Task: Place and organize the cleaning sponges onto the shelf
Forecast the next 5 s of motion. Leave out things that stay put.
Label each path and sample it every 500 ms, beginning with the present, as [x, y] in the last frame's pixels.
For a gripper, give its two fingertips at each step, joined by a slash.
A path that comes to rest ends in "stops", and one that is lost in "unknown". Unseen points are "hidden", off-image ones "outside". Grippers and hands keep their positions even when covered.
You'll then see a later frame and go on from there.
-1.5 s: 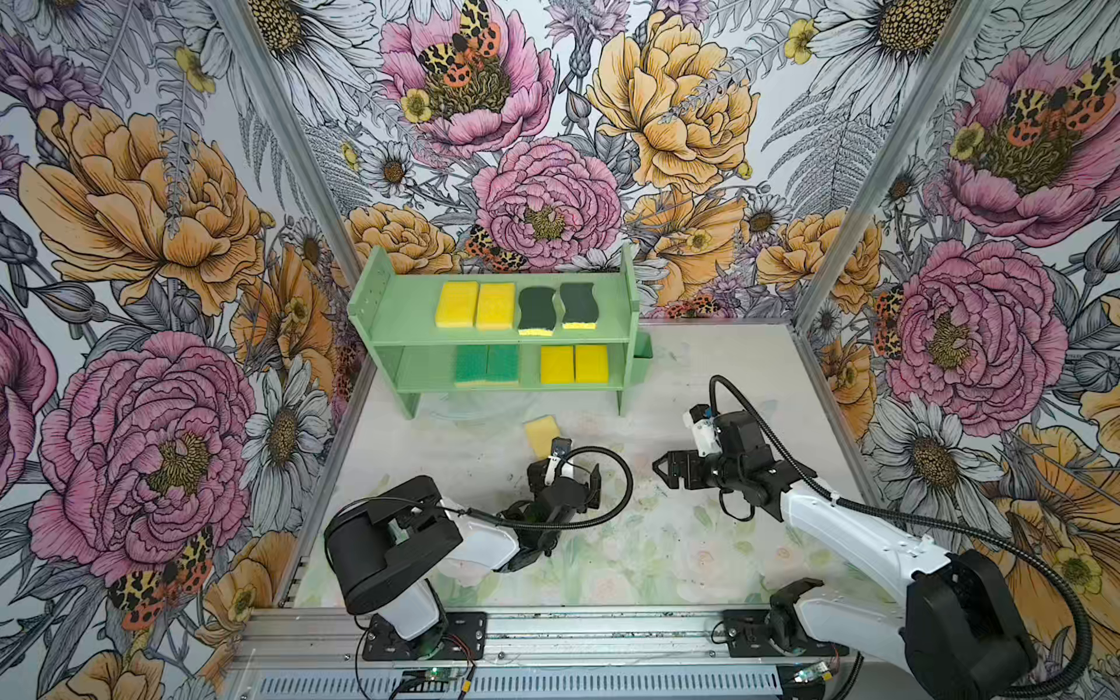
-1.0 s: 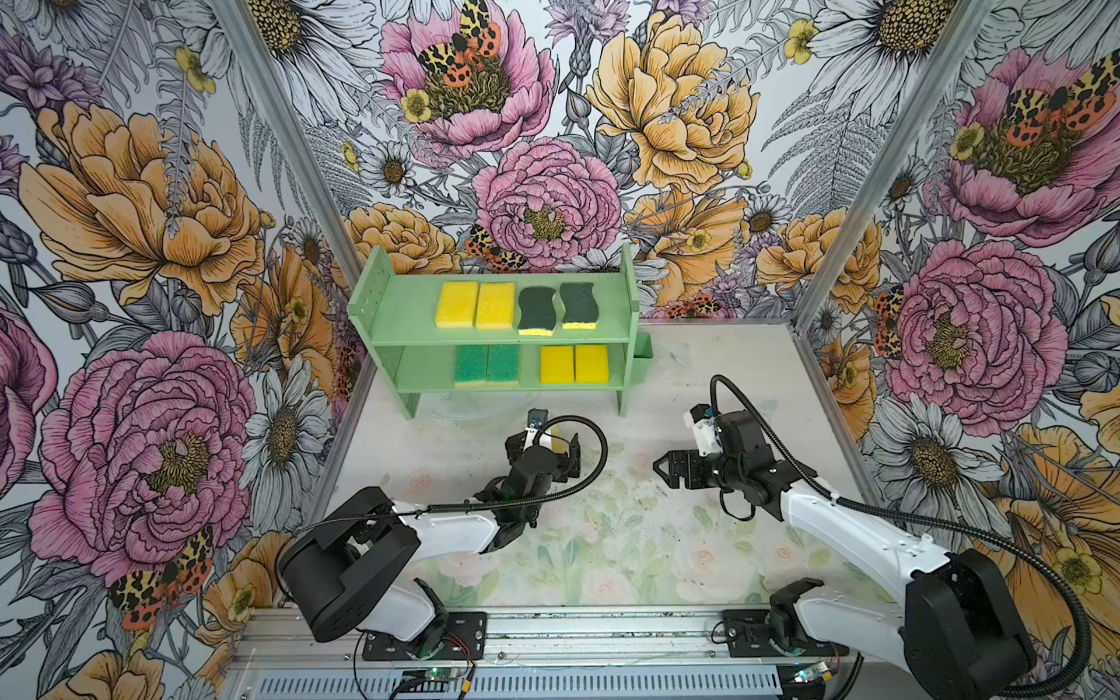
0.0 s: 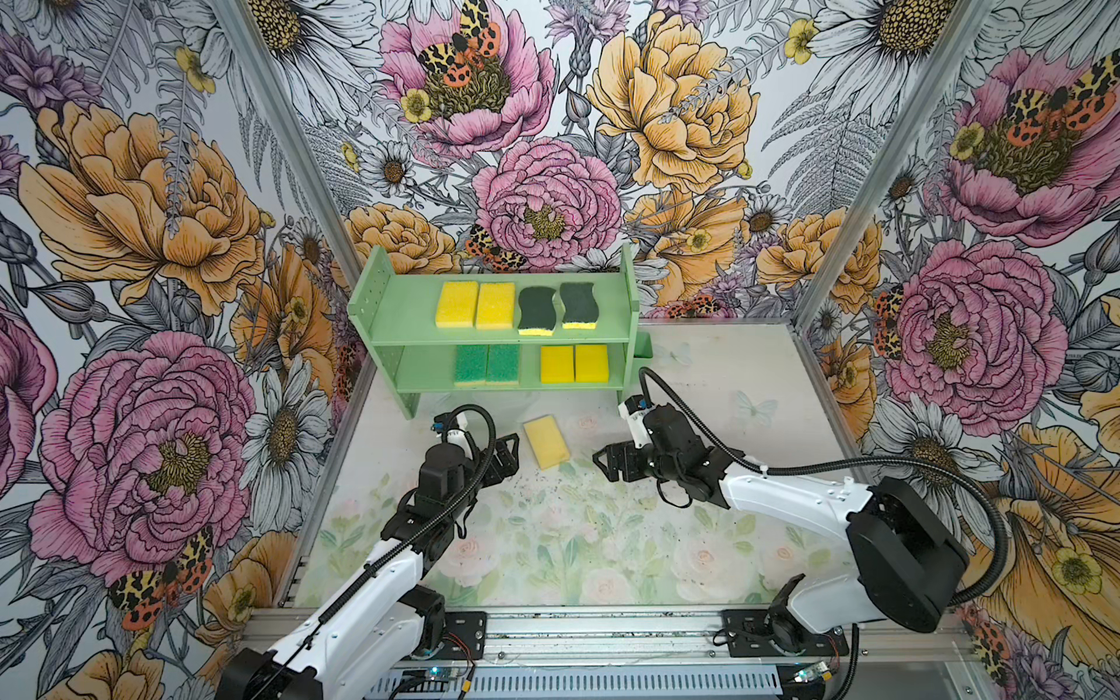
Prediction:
robot's left gripper: [480, 450]/[516, 438] [477, 461]/[511, 447] [469, 463]/[501, 448] [471, 463]/[503, 449] [471, 463]/[503, 449] [471, 464]/[503, 449] [472, 464]/[504, 450] [484, 458]/[513, 448] [502, 453]/[525, 445] [506, 449]/[525, 440] [515, 452]/[533, 443]
robot's right gripper: [595, 457]/[627, 450] [562, 454]/[596, 446] [541, 459]/[580, 445] [536, 464]/[574, 447] [541, 465]/[574, 449] [545, 464]/[563, 455] [563, 455]/[578, 450] [557, 476]/[565, 474] [554, 473]/[559, 471] stops

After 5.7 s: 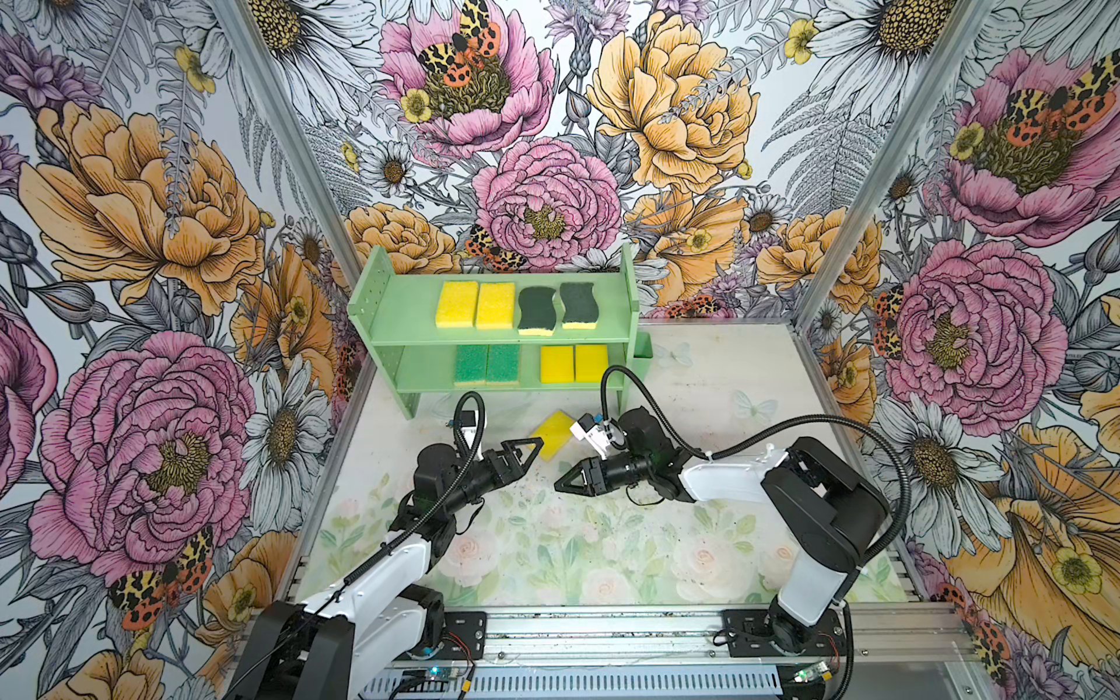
robot's left gripper: [521, 452]/[542, 442] [509, 441]/[547, 443] [528, 435]/[565, 448] [537, 432]/[573, 450] [526, 443]/[561, 465] [526, 442]/[559, 464] [524, 436]/[558, 459] [527, 435]/[560, 457] [531, 437]/[560, 458] [540, 443]/[557, 457] [537, 429]/[558, 441]
robot's right gripper: [556, 485]/[564, 484] [588, 461]/[605, 456] [614, 463]/[633, 459] [622, 466]/[644, 463] [627, 468]/[648, 467] stops

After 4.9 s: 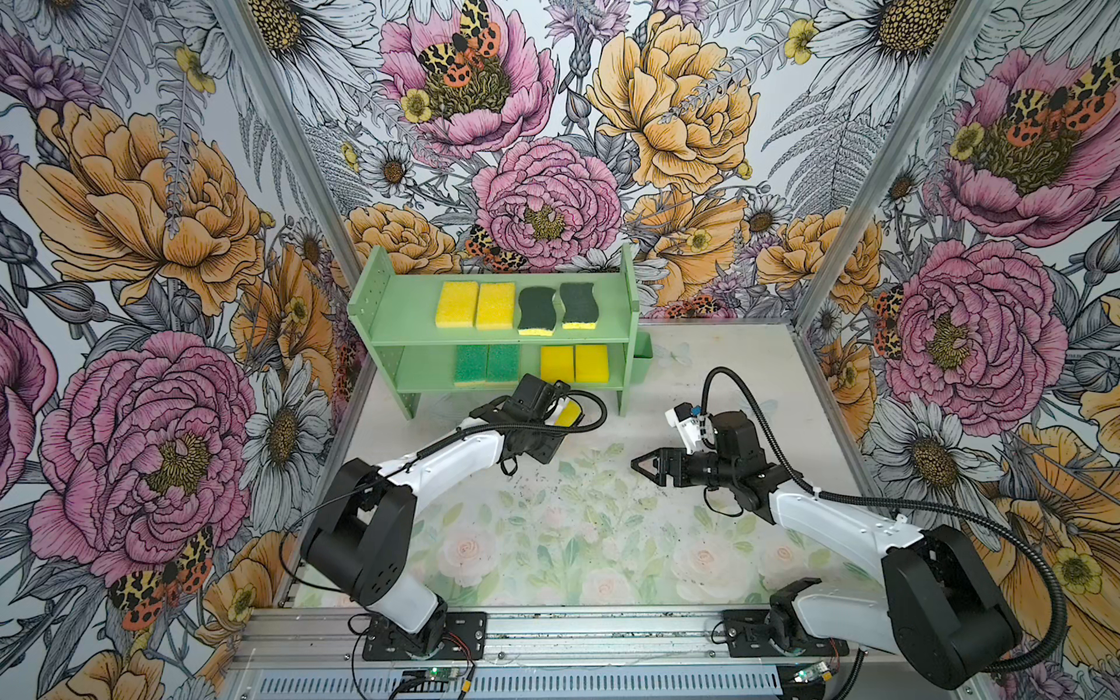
yellow sponge: [562, 420] [557, 402] [517, 369] [477, 336] [450, 311] [424, 285] [424, 286] [422, 287] stops
robot's left gripper: [538, 432]/[557, 445] [534, 420]/[557, 434] [500, 383]/[529, 393] [440, 337]/[475, 342] [410, 310]/[445, 312] [397, 304]/[431, 306] [399, 307]/[431, 311] [392, 309]/[424, 313] stops
robot's right gripper: [633, 463]/[654, 463] [634, 465]/[655, 465] [635, 457]/[656, 457] [639, 448]/[660, 447] [645, 448]/[665, 447] [643, 450]/[665, 450] [640, 441]/[661, 441] stops

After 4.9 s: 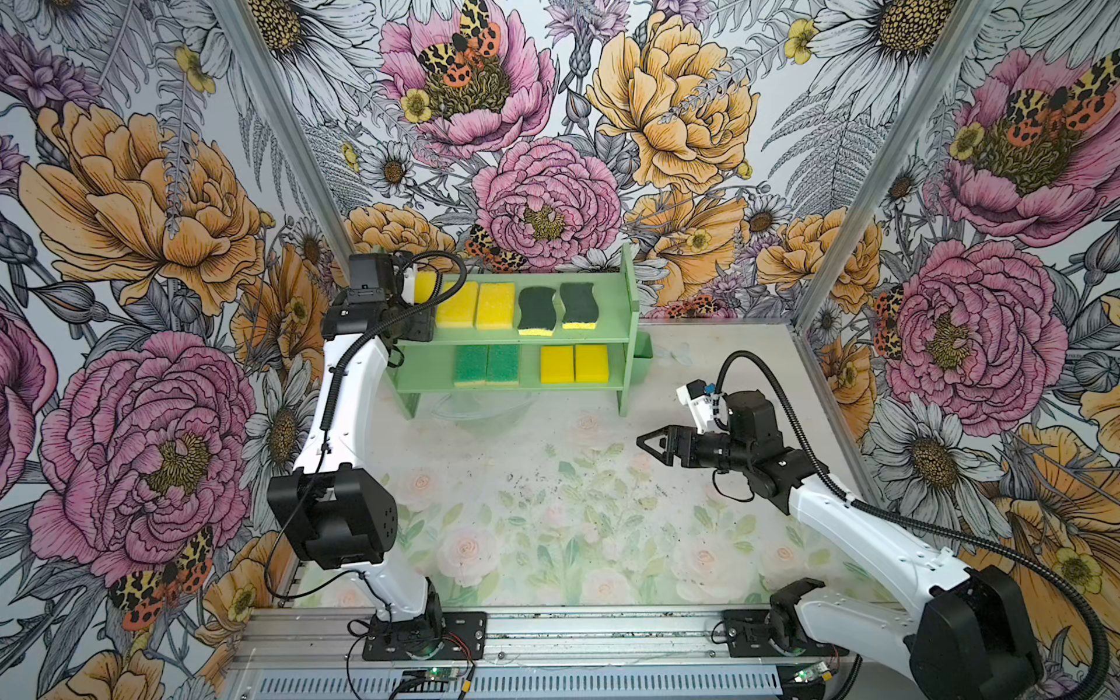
robot's left gripper: [395, 316]/[429, 319] [393, 316]/[431, 320] [388, 315]/[430, 320] [381, 311]/[428, 315] [397, 324]/[451, 330] [412, 377]/[461, 374] [414, 398]/[462, 394] [402, 412]/[449, 406] [415, 413]/[458, 409] [424, 407]/[467, 405] [430, 403]/[473, 401]
robot's right gripper: [639, 440]/[661, 442] [638, 440]/[661, 442] [638, 440]/[661, 442] [639, 440]/[661, 442] [658, 414]/[683, 414] [707, 395]/[739, 397] [728, 396]/[766, 398] [732, 410]/[770, 414] [723, 408]/[763, 409] stops

